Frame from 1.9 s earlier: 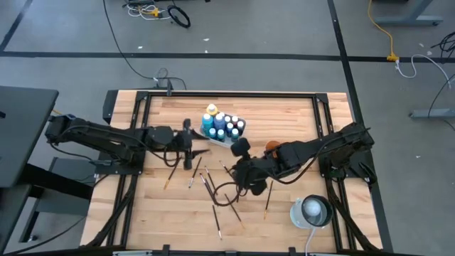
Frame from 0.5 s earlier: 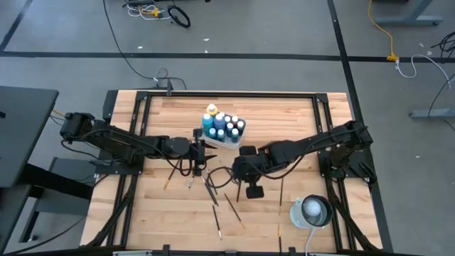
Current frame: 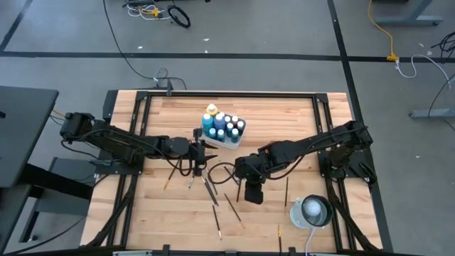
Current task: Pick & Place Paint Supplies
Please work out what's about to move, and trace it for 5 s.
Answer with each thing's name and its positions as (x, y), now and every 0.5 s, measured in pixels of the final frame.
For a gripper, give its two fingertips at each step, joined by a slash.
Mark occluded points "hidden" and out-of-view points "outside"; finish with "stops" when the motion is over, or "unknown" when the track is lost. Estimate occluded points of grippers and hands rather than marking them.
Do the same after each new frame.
robot's right gripper: (247, 191)/(248, 185) (242, 181)/(242, 175) (237, 182)/(240, 177) (237, 182)/(237, 176) (243, 169)/(239, 164) (244, 163)/(240, 159) (244, 164)/(241, 162) (237, 167)/(237, 163) (235, 165)/(238, 160) (234, 166)/(236, 161) (232, 163)/(232, 163)

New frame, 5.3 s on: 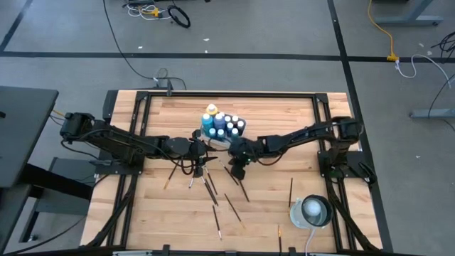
dark paintbrush with orange tip: (241, 184) (254, 166) (266, 149) (274, 139) (274, 141) stops
light blue desk lamp: (311, 212) (311, 212) (311, 212) (311, 212) (311, 212) (311, 212) (311, 212) (311, 212) (311, 212) (314, 213) (320, 215)
robot's right gripper: (229, 163)/(229, 163) (229, 155)/(229, 155) (251, 132)/(251, 132) (276, 117)/(276, 117) (266, 132)/(266, 132) (264, 137)/(265, 132) (257, 171)/(255, 165) (253, 207)/(246, 201) (264, 220)/(256, 215) (263, 215)/(256, 209) (280, 230)/(272, 228)

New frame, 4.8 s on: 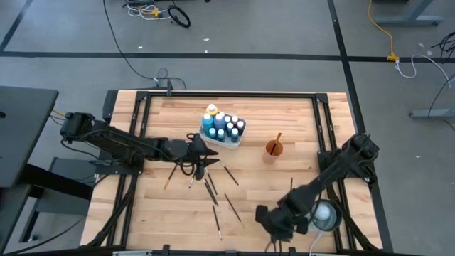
black paintbrush with gold ferrule: (280, 242) (280, 242) (280, 242) (272, 236) (255, 218) (255, 186) (260, 152) (267, 140) (272, 141) (278, 143) (281, 144)
robot's right gripper: (280, 229)/(272, 226) (286, 232)/(277, 231) (282, 230)/(274, 229) (275, 229)/(274, 229) (263, 201)/(263, 200) (269, 159)/(269, 159) (277, 139)/(277, 139) (276, 125)/(276, 125) (281, 122)/(281, 122) (295, 120)/(295, 120) (296, 124)/(295, 124)

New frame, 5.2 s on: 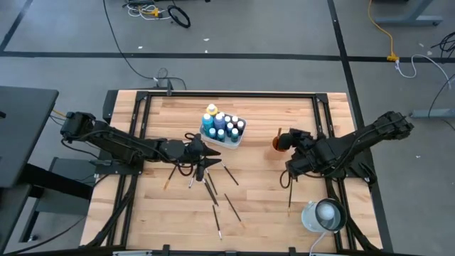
light blue desk lamp: (323, 215) (323, 215) (323, 215) (323, 215) (323, 215) (321, 220) (318, 227) (315, 234) stops
robot's right gripper: (292, 129)/(290, 129) (275, 140)/(273, 139) (257, 182)/(256, 180) (260, 191)/(260, 187) (283, 195)/(282, 188) (295, 193)/(289, 188) (285, 190)/(280, 186) (286, 187)/(281, 183) (293, 182)/(288, 179) (290, 210)/(285, 204) (292, 212)/(287, 208)

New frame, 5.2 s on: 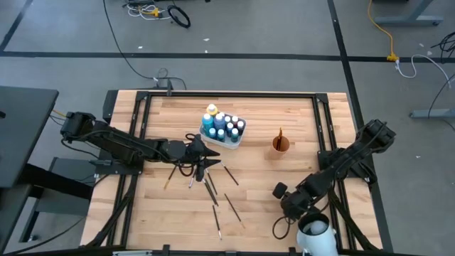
robot's left gripper: (220, 155)/(221, 161) (220, 153)/(221, 159) (220, 153)/(221, 159) (220, 153)/(221, 159) (220, 153)/(221, 159) (220, 153)/(221, 159) (217, 155)/(218, 161) (212, 158)/(214, 164) (209, 159)/(211, 164) (184, 159)/(187, 162) (164, 180)/(169, 184)
robot's right gripper: (291, 211)/(285, 207) (286, 212)/(283, 210) (277, 208)/(277, 208) (262, 176)/(262, 176) (268, 144)/(268, 144) (274, 132)/(274, 132) (271, 139)/(271, 138) (270, 141)/(271, 140) (270, 140)/(273, 135) (272, 146)/(274, 139) (272, 146)/(274, 140)

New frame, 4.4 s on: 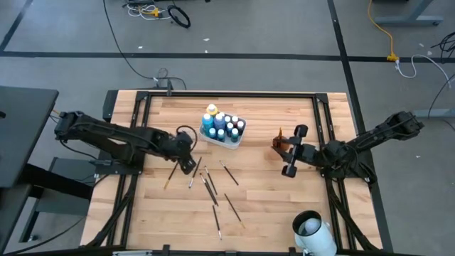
black paintbrush with gold ferrule: (173, 172) (173, 172) (173, 172) (173, 171) (175, 169) (198, 165) (213, 161) (219, 159) (225, 163) (227, 167) (228, 171)
robot's left gripper: (190, 155)/(193, 159) (167, 178)/(172, 182) (164, 186)/(169, 189) (162, 185)/(166, 188) (165, 182)/(165, 182) (188, 178)/(188, 178) (202, 179)/(202, 179) (207, 177)/(207, 177) (210, 178)/(210, 178) stops
robot's right gripper: (272, 146)/(274, 140) (272, 146)/(274, 139) (272, 148)/(274, 141) (272, 148)/(274, 141) (272, 148)/(274, 141) (272, 157)/(273, 150) (247, 179)/(246, 173) (216, 178)/(214, 172) (211, 169)/(209, 165) (211, 167)/(211, 166) (213, 171)/(213, 171)

